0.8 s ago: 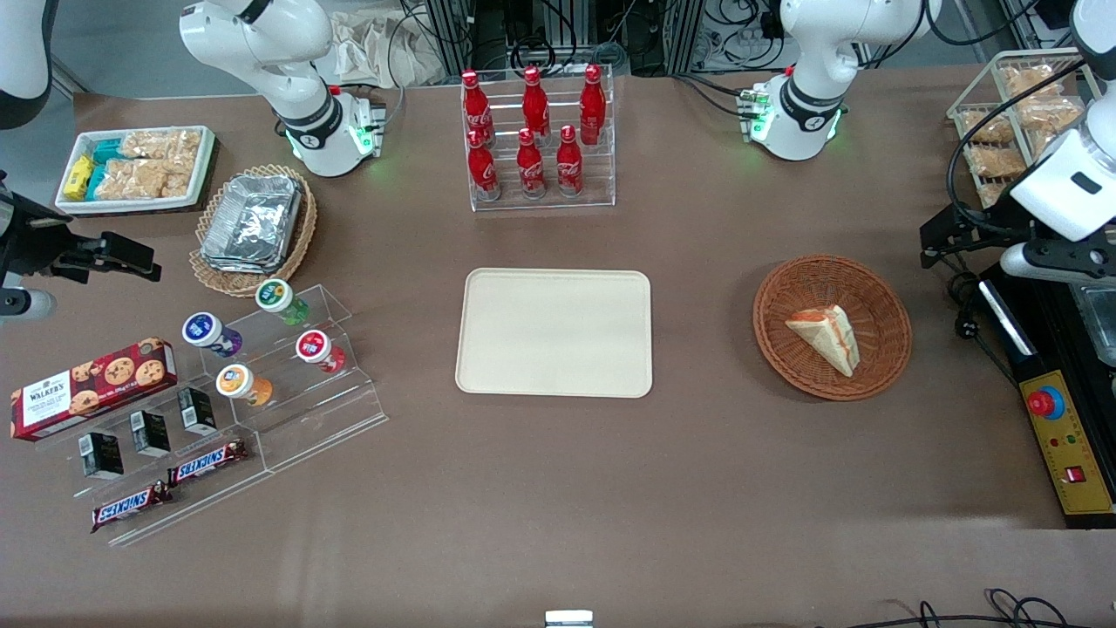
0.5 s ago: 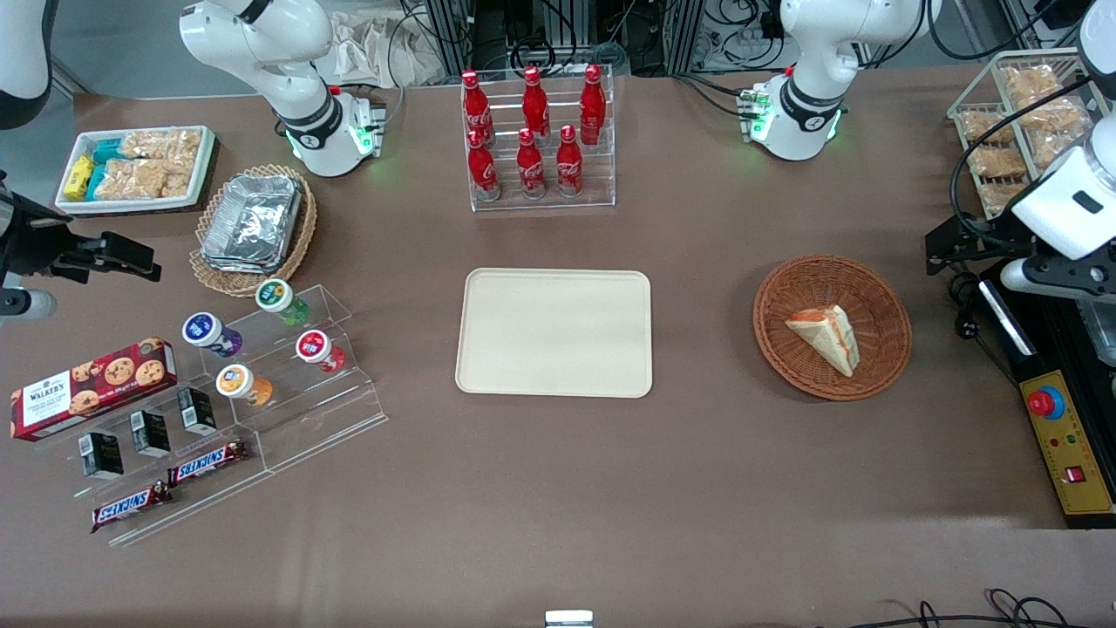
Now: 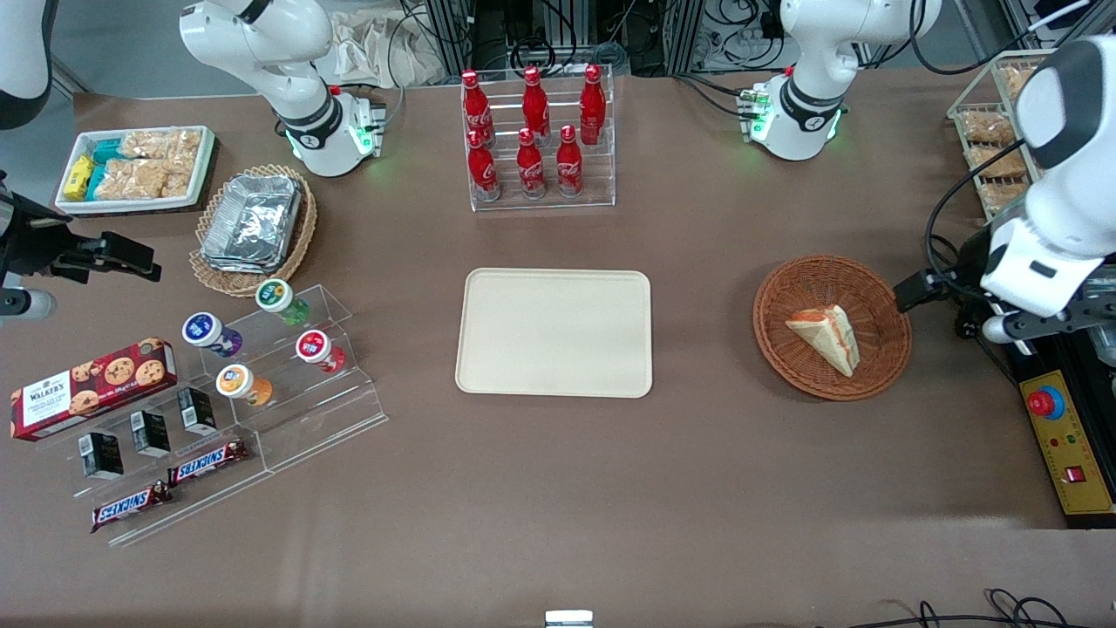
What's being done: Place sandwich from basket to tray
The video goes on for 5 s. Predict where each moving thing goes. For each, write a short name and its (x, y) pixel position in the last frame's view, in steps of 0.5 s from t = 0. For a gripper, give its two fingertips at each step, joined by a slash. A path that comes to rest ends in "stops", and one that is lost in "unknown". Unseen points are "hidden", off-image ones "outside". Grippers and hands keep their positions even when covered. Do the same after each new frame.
triangular sandwich: (827, 337) (827, 337) (827, 337) (830, 337) (846, 328) (804, 323) (693, 330) (627, 344) (630, 351) stops
gripper: (898, 310)/(959, 296) (845, 332)/(876, 297) (827, 337)/(851, 302) (826, 336)/(841, 313) (840, 328)/(849, 316) (840, 296)/(852, 291) (697, 291)/(710, 291) (616, 317)/(627, 318) (622, 337)/(632, 337) (614, 342)/(645, 340) (626, 342)/(679, 334)

